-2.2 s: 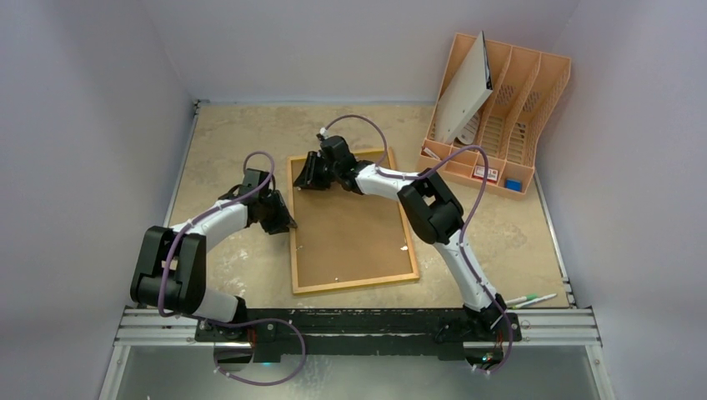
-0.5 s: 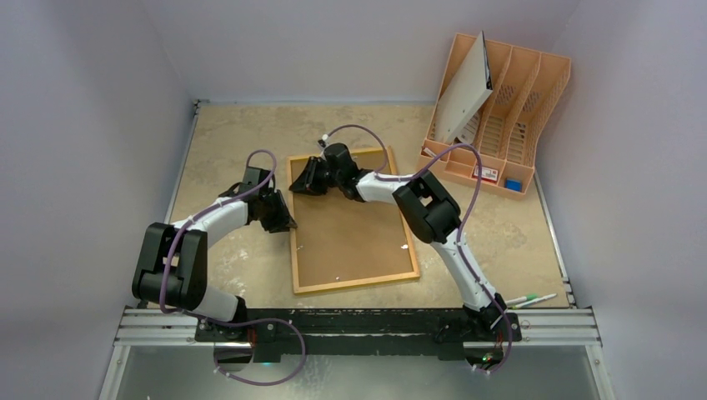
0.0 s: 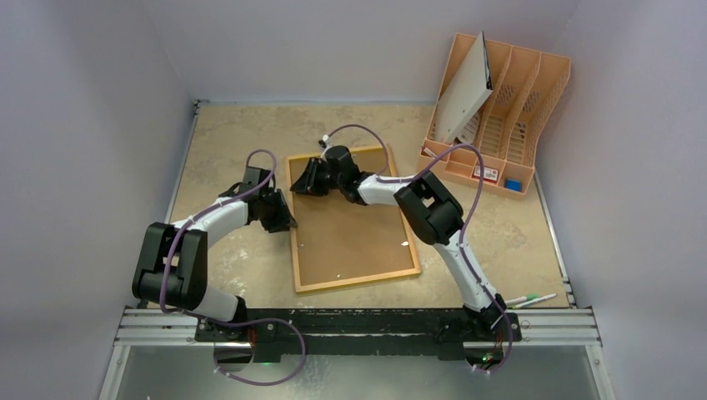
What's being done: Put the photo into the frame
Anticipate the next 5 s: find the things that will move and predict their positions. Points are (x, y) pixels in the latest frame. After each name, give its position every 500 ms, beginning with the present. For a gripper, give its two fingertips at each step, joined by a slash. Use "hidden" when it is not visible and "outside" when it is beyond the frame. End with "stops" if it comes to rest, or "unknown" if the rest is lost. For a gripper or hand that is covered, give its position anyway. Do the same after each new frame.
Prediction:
robot's right gripper: (293, 188)/(297, 190) (293, 185)/(297, 187) (292, 184)/(295, 185) (289, 182)/(295, 184) (324, 150)/(333, 153) (351, 161)/(361, 165) (346, 155)/(354, 158) (346, 152)/(352, 155) (344, 150)/(350, 152) (349, 147)/(360, 150) (346, 147)/(354, 149)

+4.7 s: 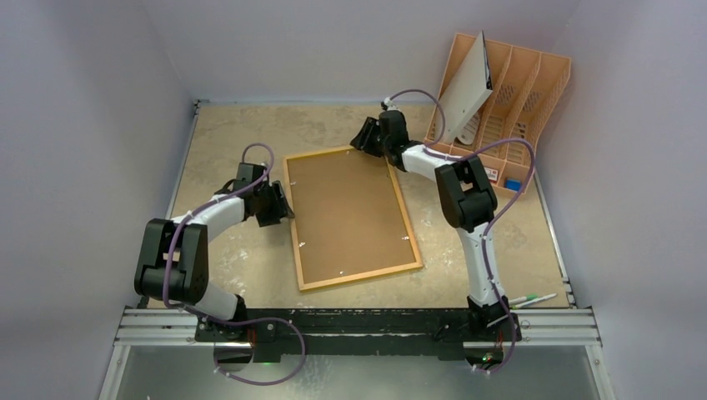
yellow wooden picture frame with photo: (347, 212) (347, 210) (347, 209) (347, 209) (346, 209) (341, 212) (325, 212) (317, 214) (309, 215) stops
robot's left gripper: (280, 220)/(293, 215) (282, 218)/(292, 214) (282, 218)/(292, 213) (276, 219)/(293, 212) (274, 215)/(292, 207) (278, 206)/(294, 198) (277, 186)/(291, 177) (271, 172)/(284, 164) (261, 184)/(281, 174) (253, 192)/(276, 181) (249, 205)/(270, 194)
robot's right gripper: (351, 144)/(361, 147) (341, 147)/(347, 149) (338, 146)/(348, 149) (368, 142)/(387, 147) (379, 182)/(400, 184) (374, 200)/(392, 201) (362, 216)/(378, 214) (345, 224)/(362, 219) (344, 223)/(364, 218) (343, 221)/(365, 217) (359, 215)/(381, 215)

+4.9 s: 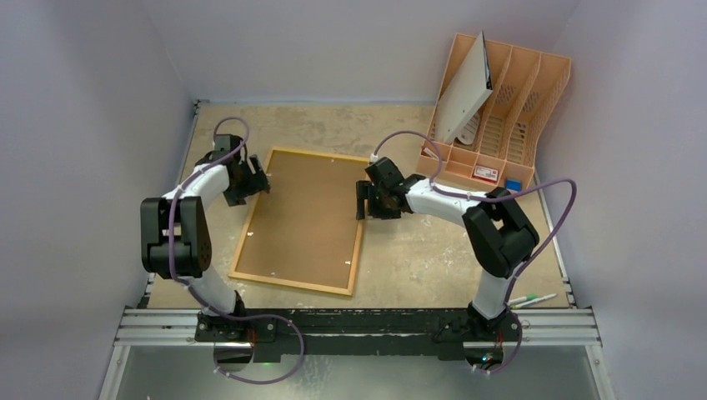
yellow wooden picture frame with photo: (306, 217) (328, 222) (345, 229) (345, 229) (346, 229) (351, 226) (351, 225) (351, 224) (347, 215) (343, 211) (338, 205)
robot's left gripper: (247, 201)/(269, 191) (271, 216)/(285, 206) (277, 230)/(291, 218) (242, 233)/(256, 222) (242, 241)/(257, 229) (254, 249)/(267, 236) (259, 250)/(272, 236) (270, 246)/(283, 231) (282, 238)/(293, 225) (293, 230)/(298, 222) (294, 223)/(297, 218)
robot's right gripper: (358, 217)/(380, 217) (351, 190)/(371, 191) (323, 195)/(341, 196) (286, 224)/(304, 220) (287, 228)/(298, 225) (296, 233)/(301, 232) (297, 234)/(300, 233) (297, 230)/(300, 229) (288, 211)/(292, 210) (286, 206)/(290, 206) (284, 199)/(290, 199)

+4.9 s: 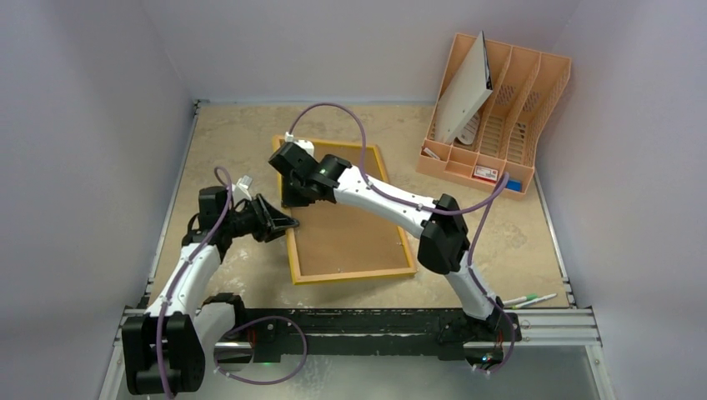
yellow wooden picture frame with photo: (340, 209) (329, 189) (315, 171) (303, 166) (291, 161) (292, 163) (296, 164) (301, 166) (313, 171) (333, 180) (342, 192)
robot's left gripper: (295, 226)/(298, 222) (288, 201)/(292, 197) (268, 158)/(274, 155) (248, 144)/(255, 143) (238, 134)/(246, 133) (268, 142)/(276, 143) (271, 141)/(279, 143) (278, 136)/(297, 143) (297, 149)/(310, 156) (317, 156)/(324, 162) (297, 156)/(312, 156)
robot's right gripper: (284, 203)/(288, 203) (304, 133)/(333, 140) (354, 121)/(382, 126) (345, 132)/(372, 138) (338, 133)/(361, 142) (334, 133)/(356, 144) (321, 127)/(344, 140) (304, 126)/(326, 138) (306, 124)/(328, 138) (341, 141)/(358, 151) (376, 169)/(382, 172)

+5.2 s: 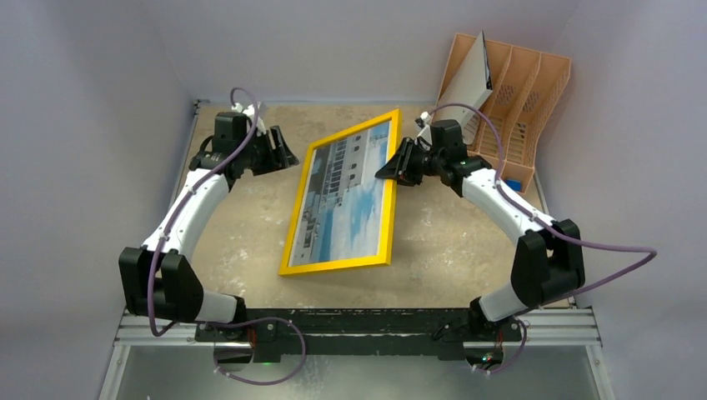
yellow wooden picture frame with photo: (344, 197) (329, 202) (328, 199) (329, 205) (329, 206) (329, 206) (329, 206) (326, 201) (318, 199) stops
robot's left gripper: (281, 165)/(298, 161) (261, 193)/(278, 185) (262, 177)/(279, 169) (265, 152)/(282, 146) (277, 132)/(292, 127) (286, 139)/(300, 134) (290, 139)/(304, 134) (282, 150)/(296, 145) (247, 176)/(264, 170) (239, 215)/(257, 206) (218, 202)/(244, 190)
robot's right gripper: (377, 175)/(382, 177) (367, 182)/(371, 184) (355, 174)/(369, 177) (360, 173)/(381, 177) (359, 186)/(382, 181) (362, 271)/(382, 268) (371, 287)/(395, 289) (356, 254)/(378, 259) (362, 217)/(385, 222) (366, 190)/(389, 193) (376, 165)/(404, 171)

